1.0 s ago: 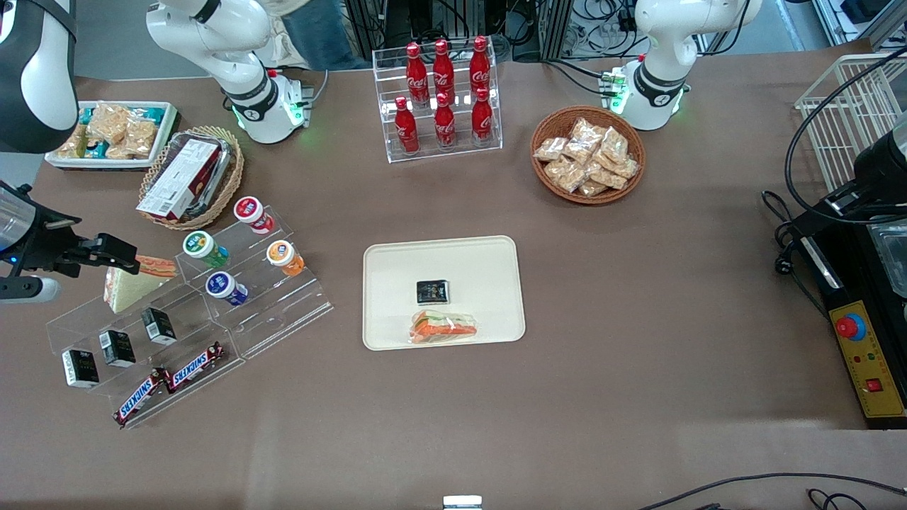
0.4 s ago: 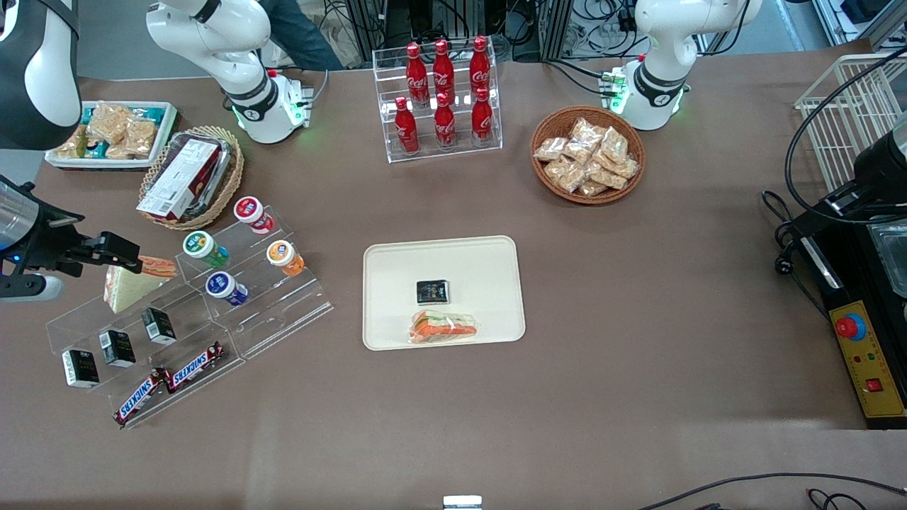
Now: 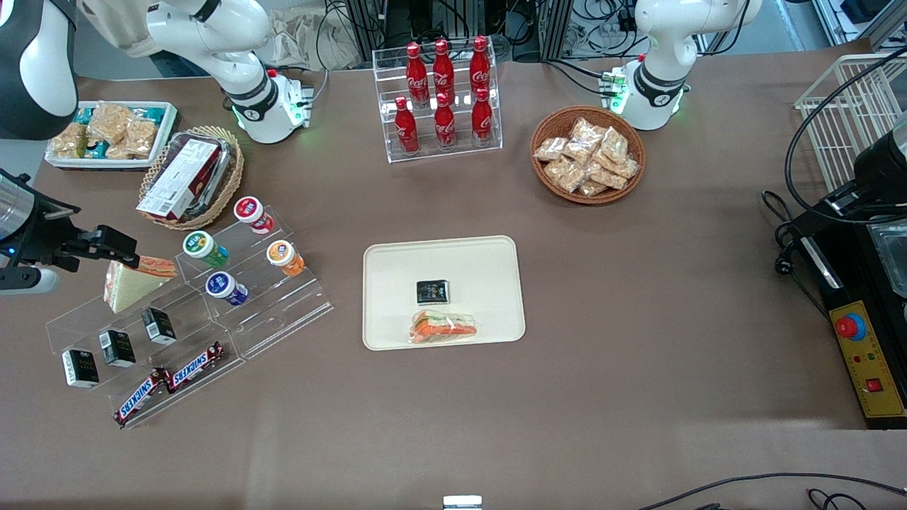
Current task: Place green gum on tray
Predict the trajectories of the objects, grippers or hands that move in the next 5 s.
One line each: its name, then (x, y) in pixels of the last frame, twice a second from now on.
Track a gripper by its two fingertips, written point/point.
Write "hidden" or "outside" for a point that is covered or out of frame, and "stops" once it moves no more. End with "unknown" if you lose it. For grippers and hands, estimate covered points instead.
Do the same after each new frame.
green gum bottle: (206, 249) (206, 249) (206, 249) (206, 249) (206, 249) (206, 249) (206, 249) (209, 250) (211, 251) (235, 248) (265, 243)
gripper: (81, 266)/(136, 263) (97, 255)/(151, 251) (127, 233)/(177, 227) (155, 235)/(201, 228) (172, 239)/(216, 230) (179, 240)/(220, 230) (184, 243)/(224, 233) (188, 249)/(222, 240) (193, 248)/(219, 241) (177, 250)/(205, 242) (229, 238)/(256, 235)

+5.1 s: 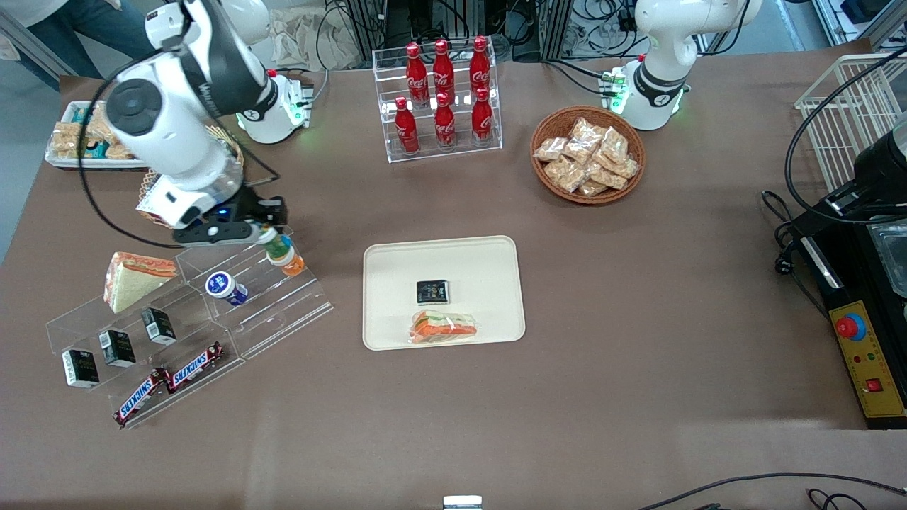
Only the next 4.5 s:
green gum bottle: (274, 242) (324, 249) (361, 256) (375, 263) (379, 268) stops
gripper: (254, 232)/(282, 230) (312, 236)/(338, 237) (350, 245)/(374, 247) (372, 256)/(395, 258) (370, 264)/(393, 267) (370, 264)/(393, 267) (363, 263)/(400, 268) (318, 275)/(360, 271) (213, 259)/(263, 253) (108, 260)/(161, 253)

